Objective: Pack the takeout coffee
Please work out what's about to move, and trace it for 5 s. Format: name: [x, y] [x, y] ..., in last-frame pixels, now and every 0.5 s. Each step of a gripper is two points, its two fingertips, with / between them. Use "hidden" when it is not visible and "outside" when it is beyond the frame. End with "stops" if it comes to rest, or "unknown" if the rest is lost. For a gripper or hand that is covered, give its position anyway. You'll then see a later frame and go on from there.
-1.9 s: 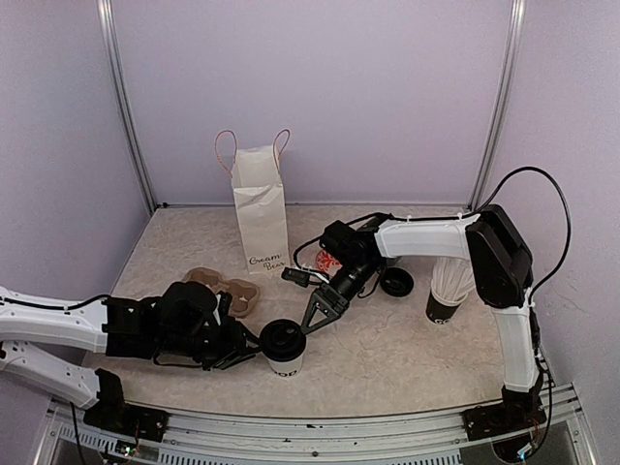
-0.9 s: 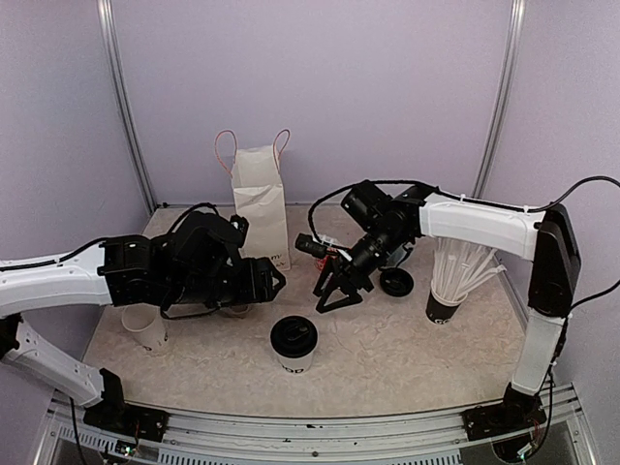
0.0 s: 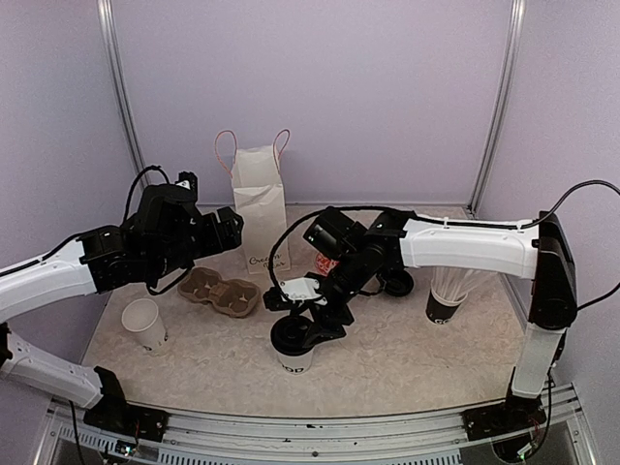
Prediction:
white coffee cup with black lid: [294, 345] [291, 348] [291, 346] [310, 319] [334, 284] [337, 286] [337, 293] stops
white paper cup: [146, 325] [146, 325] [146, 325] [146, 325] [146, 325] [146, 325] [146, 325] [146, 325] [148, 326] [159, 328] [194, 329]
robot's left gripper: [202, 232]/[241, 220] [200, 234]/[237, 221] [199, 233]/[236, 220] [199, 233]/[235, 220] [198, 234]/[234, 221] [198, 235]/[234, 222] [197, 240]/[231, 229] [160, 316]/[192, 310] [140, 317]/[171, 311] [167, 314]/[172, 313] [201, 312]/[202, 312]
robot's right gripper: [304, 347]/[293, 316] [299, 352]/[289, 321] [297, 350]/[288, 321] [315, 318]/[313, 292] [335, 277]/[341, 255] [337, 280]/[345, 256] [345, 278]/[354, 249] [362, 298]/[368, 270] [368, 301]/[374, 275] [375, 301]/[381, 274] [386, 299]/[393, 275]

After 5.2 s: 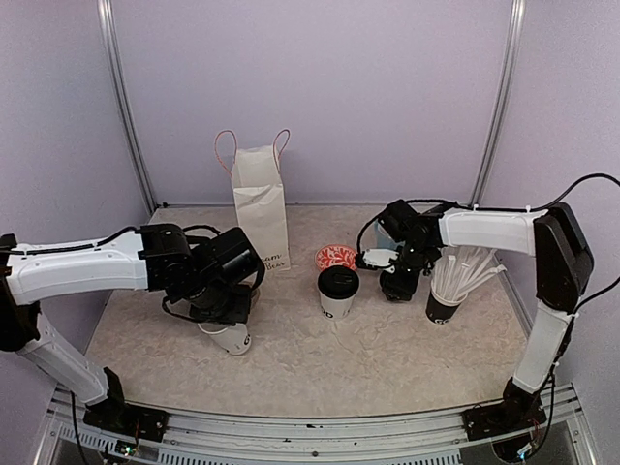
white paper cup: [225, 331] [253, 335] [264, 337] [277, 338] [284, 339] stops
black plastic lid: [396, 282] [396, 282] [394, 282] [383, 251] [363, 222] [338, 205] [330, 212] [325, 217] [301, 241] [281, 311] [284, 322]
robot's left gripper: [237, 316]/[238, 316] [266, 322]/[267, 322] [277, 324]/[279, 325] [273, 306]/[296, 311] [275, 248]/[307, 260] [296, 219]/[327, 247] [313, 206]/[343, 238] [316, 208]/[344, 234] [280, 236]/[309, 253] [254, 315]/[281, 335] [269, 310]/[296, 331]
robot's right gripper: [390, 299]/[398, 276] [390, 300]/[397, 284] [389, 298]/[390, 294] [387, 279]/[388, 277] [354, 238]/[355, 236] [348, 216]/[346, 215] [341, 227]/[339, 226] [346, 234]/[333, 227] [358, 266]/[351, 257] [339, 281]/[337, 272] [337, 286]/[335, 277]

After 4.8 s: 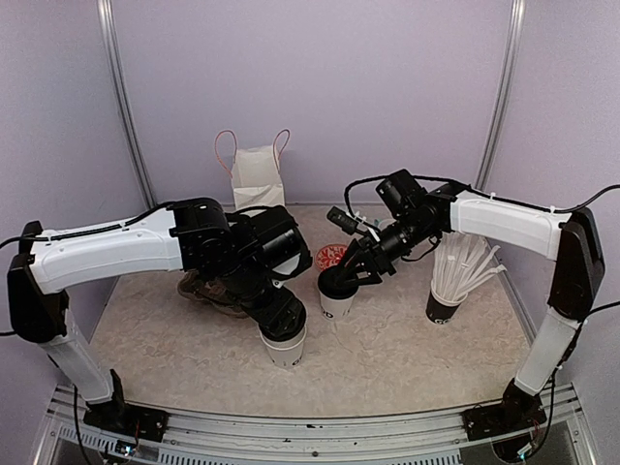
robot's left gripper: [266, 309]/[293, 329] [268, 315]/[294, 336] [271, 318]/[297, 339] [269, 317]/[294, 339] [269, 317]/[295, 340] [271, 319]/[297, 341] [265, 308]/[302, 339] [235, 303]/[269, 307] [245, 311]/[268, 306] [253, 315]/[273, 311] [248, 319]/[265, 315]
robot's right gripper: [337, 285]/[335, 275] [338, 287]/[336, 277] [338, 288]/[337, 278] [339, 288]/[337, 279] [339, 289]/[337, 279] [340, 292]/[339, 282] [341, 294]/[340, 284] [330, 313]/[328, 304] [313, 321]/[314, 314] [306, 318]/[307, 313] [304, 319]/[306, 314]

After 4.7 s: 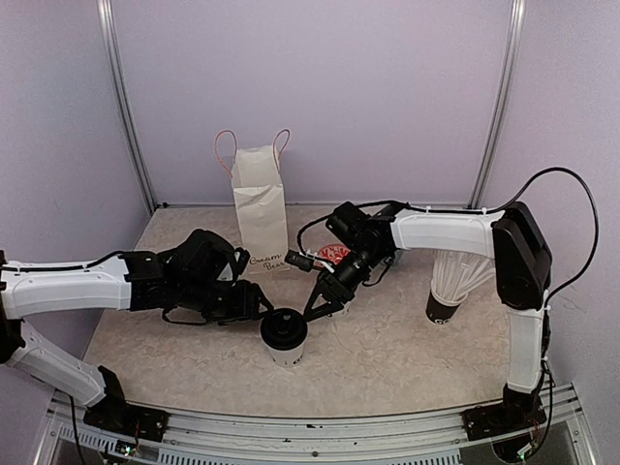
white paper cup: [284, 339] [286, 341] [287, 343] [288, 346] [289, 347] [289, 353] [289, 354] [284, 359] stops
black plastic lid: [284, 328] [285, 330] [286, 332] [288, 335] [288, 335] [287, 343] [287, 344] [283, 349] stops
robot's left gripper: [252, 314]/[272, 310] [248, 322]/[266, 318] [250, 325]/[267, 322] [252, 329]/[269, 326] [254, 328]/[271, 326] [260, 297]/[284, 297] [236, 328]/[261, 323] [237, 358]/[261, 351] [237, 362]/[257, 355] [241, 359]/[260, 352] [243, 360]/[262, 355]
robot's right gripper: [305, 320]/[307, 314] [304, 319]/[306, 314] [304, 320]/[307, 314] [305, 324]/[308, 317] [306, 326]/[309, 320] [308, 338]/[308, 329] [310, 339]/[310, 330] [310, 357]/[308, 348] [312, 351]/[311, 343] [304, 343]/[305, 335] [303, 344]/[305, 337]

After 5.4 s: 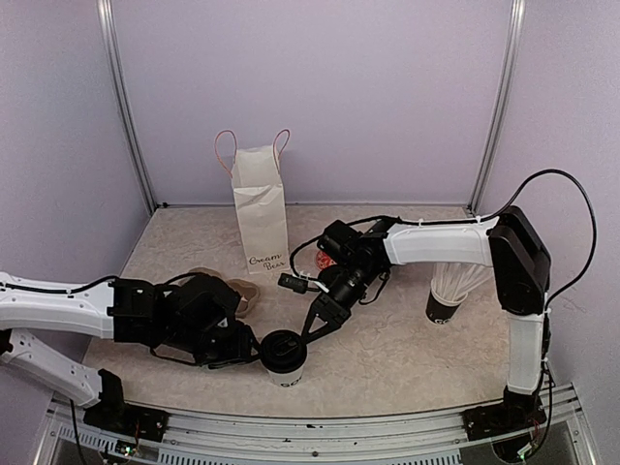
white paper cup: [285, 360] [280, 365] [277, 367] [277, 367] [277, 367] [277, 367] [277, 367] [278, 357] [290, 316] [303, 274] [301, 277]
black plastic lid: [284, 351] [278, 355] [275, 357] [275, 357] [275, 357] [275, 357] [275, 357] [276, 346] [289, 305] [303, 263] [300, 262]
robot's left gripper: [243, 359]/[263, 356] [245, 345]/[267, 344] [251, 289]/[286, 291] [178, 196]/[222, 188] [132, 205]/[171, 192] [146, 215]/[184, 209] [146, 212]/[184, 207] [147, 212]/[185, 208] [151, 214]/[188, 211] [157, 215]/[193, 212] [192, 171]/[224, 162]
robot's right gripper: [303, 343]/[305, 340] [306, 343]/[308, 334] [309, 332]/[308, 317] [310, 274]/[310, 231] [293, 349]/[276, 313] [284, 370]/[265, 333] [285, 375]/[267, 340] [283, 360]/[271, 330] [294, 283]/[294, 256] [302, 271]/[306, 245] [300, 276]/[307, 245]

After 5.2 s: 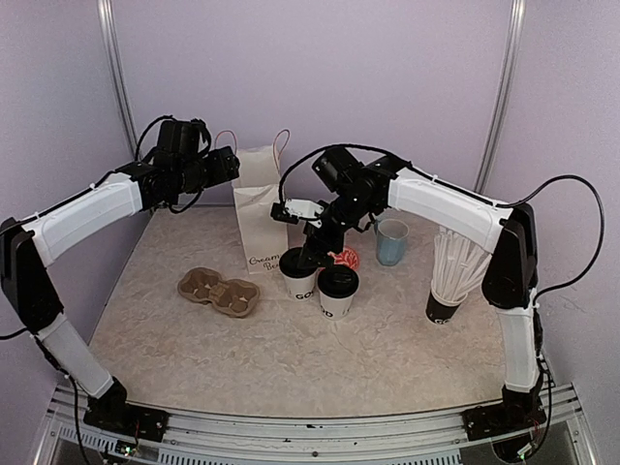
white paper bag with orange handles: [261, 209] [261, 209] [258, 165] [253, 142] [283, 285] [317, 321] [343, 318] [346, 310] [345, 303] [343, 302] [337, 302]
robot's left gripper: [207, 174]/[237, 163] [232, 178]/[237, 176] [232, 144]/[233, 144] [195, 84]/[196, 84] [264, 222]/[264, 223] [326, 266]/[327, 267] [333, 255]/[334, 257] [335, 251]/[336, 254] [314, 236]/[323, 248] [210, 241]/[224, 245] [205, 276]/[218, 279]
robot's right gripper: [301, 266]/[308, 234] [312, 249]/[320, 213] [327, 236]/[336, 198] [382, 175]/[396, 142] [408, 151]/[421, 124] [392, 222]/[384, 188] [377, 250]/[368, 221] [366, 251]/[362, 235] [360, 239]/[360, 239] stops

